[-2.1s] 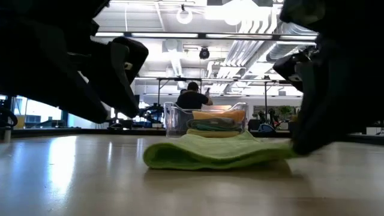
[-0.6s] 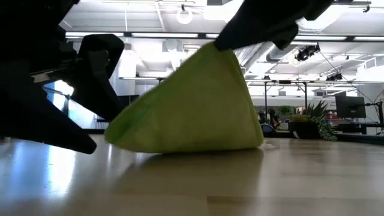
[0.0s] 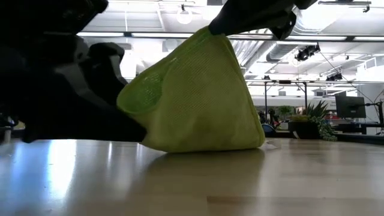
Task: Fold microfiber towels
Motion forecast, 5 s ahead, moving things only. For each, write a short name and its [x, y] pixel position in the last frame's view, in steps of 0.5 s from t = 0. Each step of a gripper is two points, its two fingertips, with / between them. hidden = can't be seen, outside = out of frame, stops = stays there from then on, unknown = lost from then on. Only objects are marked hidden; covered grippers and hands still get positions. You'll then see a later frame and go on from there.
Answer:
green microfiber towel: [197, 101] [196, 101] [197, 102] [196, 102] [197, 102] [197, 102] [198, 93] [200, 87] [209, 102] [218, 117] [228, 128]
robot's left gripper: [157, 117]/[148, 135] [129, 100]/[121, 112] [122, 121]/[119, 125] [133, 112]/[122, 125] [135, 113]/[125, 128] [149, 106]/[143, 123] [133, 106]/[132, 107] [122, 72]/[122, 72] [189, 84]/[190, 84] [193, 103]/[193, 103] [198, 103]/[199, 103]
robot's right gripper: [214, 32]/[214, 32] [215, 34]/[215, 34] [215, 34]/[215, 34] [215, 34]/[215, 34] [215, 34]/[215, 34] [215, 33]/[215, 33] [225, 29]/[225, 29] [282, 18]/[282, 18] [256, 90]/[256, 90] [252, 100]/[252, 100] [261, 104]/[261, 104]

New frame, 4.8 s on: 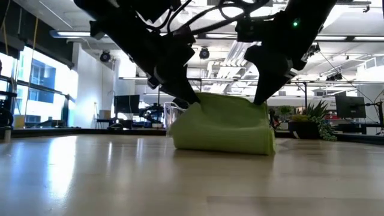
green microfiber towel: [224, 125] [235, 132] [236, 138] [234, 140] stops
robot's left gripper: [197, 104]/[197, 104] [186, 112]/[188, 113] [171, 130]/[171, 131] [201, 103]/[201, 102] [193, 119]/[193, 119] [182, 120]/[182, 120] [185, 118]/[185, 118] [208, 103]/[208, 103] [204, 127]/[204, 127] [195, 139]/[195, 139] [182, 145]/[182, 145]
robot's right gripper: [258, 103]/[258, 103] [261, 105]/[261, 105] [258, 107]/[260, 106] [255, 94]/[256, 94] [234, 117]/[235, 118] [219, 121]/[215, 124] [216, 128]/[214, 129] [207, 123]/[207, 123] [220, 111]/[220, 111] [225, 126]/[225, 126] [222, 141]/[222, 141]

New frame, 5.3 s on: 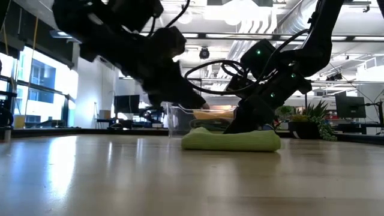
green microfiber towel: [231, 140] [231, 141] [226, 140] [227, 140] [228, 140] [228, 140] [228, 140] [228, 140] [230, 137] [232, 135] [234, 133]
robot's left gripper: [201, 106]/[201, 106] [211, 125]/[211, 125] [204, 141]/[204, 141] [203, 141]/[203, 141] [199, 145]/[199, 145] [194, 122]/[194, 122] [191, 130]/[191, 130] [193, 112]/[192, 113] [196, 132]/[194, 142] [195, 139]/[195, 142] [211, 122]/[211, 122]
robot's right gripper: [221, 140]/[221, 140] [218, 136]/[218, 136] [227, 113]/[227, 113] [243, 139]/[243, 139] [241, 141]/[241, 141] [235, 131]/[235, 131] [234, 115]/[234, 115] [250, 117]/[246, 116] [251, 115]/[246, 113] [248, 112]/[243, 110] [242, 109]/[236, 106]

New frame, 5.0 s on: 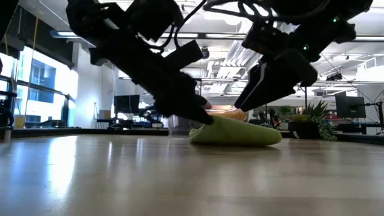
green microfiber towel: [234, 133] [235, 130] [234, 125] [227, 102] [218, 74] [216, 80] [216, 89] [218, 101] [216, 103] [216, 108] [216, 108]
robot's left gripper: [211, 122]/[211, 122] [217, 116]/[217, 116] [215, 104]/[217, 103] [169, 89]/[171, 85] [149, 91]/[150, 88] [149, 94]/[151, 92] [149, 97]/[151, 95] [148, 99]/[150, 97] stops
robot's right gripper: [242, 109]/[236, 106] [240, 136]/[236, 126] [233, 133]/[232, 132] [230, 104]/[230, 104] [214, 58]/[214, 58] [211, 71]/[211, 71] [214, 89]/[214, 89] [213, 103]/[213, 103] [209, 92]/[208, 90] [221, 105]/[221, 105] [228, 104]/[228, 104]

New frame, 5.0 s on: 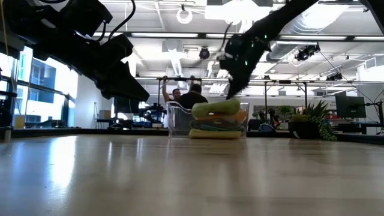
robot's right gripper: [228, 104]/[228, 104] [226, 114]/[226, 114] [216, 98]/[216, 98] [201, 118]/[201, 118] [201, 112]/[201, 112] [228, 116]/[228, 116] [226, 105]/[226, 105] [219, 106]/[219, 106] [213, 117]/[213, 117] [206, 105]/[206, 105] [206, 116]/[206, 116]

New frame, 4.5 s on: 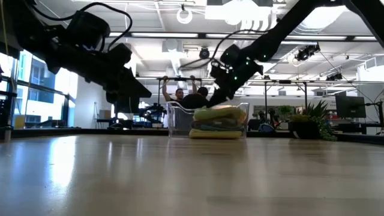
robot's left gripper: [151, 96]/[151, 96] [150, 97]/[150, 97] [153, 78]/[153, 78] [143, 63]/[143, 63] [130, 64]/[130, 64] [122, 61]/[122, 61] [114, 59]/[114, 59] [103, 53]/[103, 53] stops
robot's right gripper: [206, 105]/[206, 105] [206, 116]/[206, 116] [208, 84]/[208, 84] [244, 66]/[244, 66] [281, 68]/[281, 68] [290, 66]/[290, 66] [290, 68]/[290, 68] stops

